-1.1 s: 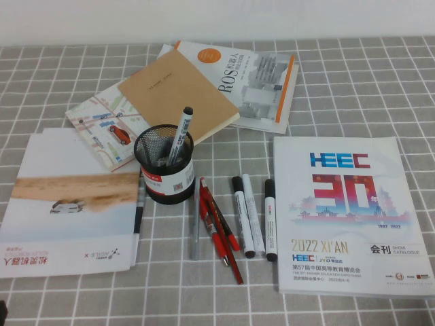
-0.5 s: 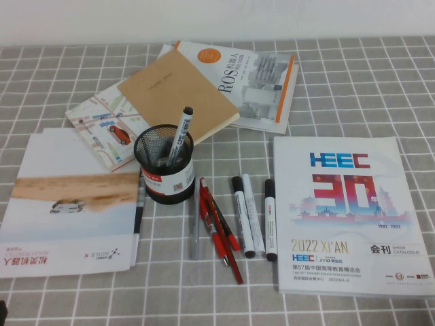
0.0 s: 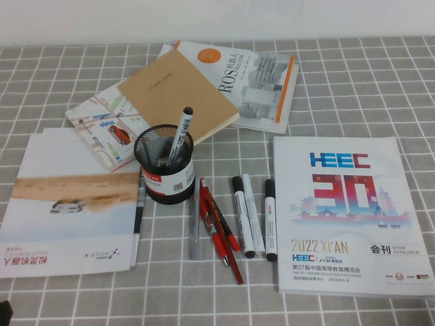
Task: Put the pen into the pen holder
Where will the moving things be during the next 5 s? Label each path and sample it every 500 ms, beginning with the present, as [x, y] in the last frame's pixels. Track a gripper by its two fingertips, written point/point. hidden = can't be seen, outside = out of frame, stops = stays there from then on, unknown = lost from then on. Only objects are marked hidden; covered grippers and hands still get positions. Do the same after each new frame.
grey pen: [195, 219] [195, 219] [195, 219] [195, 219] [195, 219] [195, 219] [195, 219] [195, 219] [203, 219] [208, 184] [140, 86]
robot's right gripper: outside outside outside outside [376, 194]/[376, 194] [248, 211]/[250, 211] [187, 224]/[204, 220] [186, 226]/[200, 224] [194, 230]/[202, 229] [223, 196]/[227, 196] [130, 99]/[133, 97]

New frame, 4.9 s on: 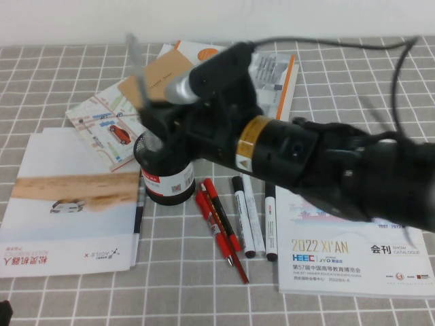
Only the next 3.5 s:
grey pen: [140, 81] [141, 102] [170, 163] [172, 164] stops
robot's right gripper: [144, 110]/[148, 108] [142, 116]/[146, 115] [147, 107]/[157, 103] [215, 112]/[215, 112] [321, 157]/[321, 157] outside outside outside

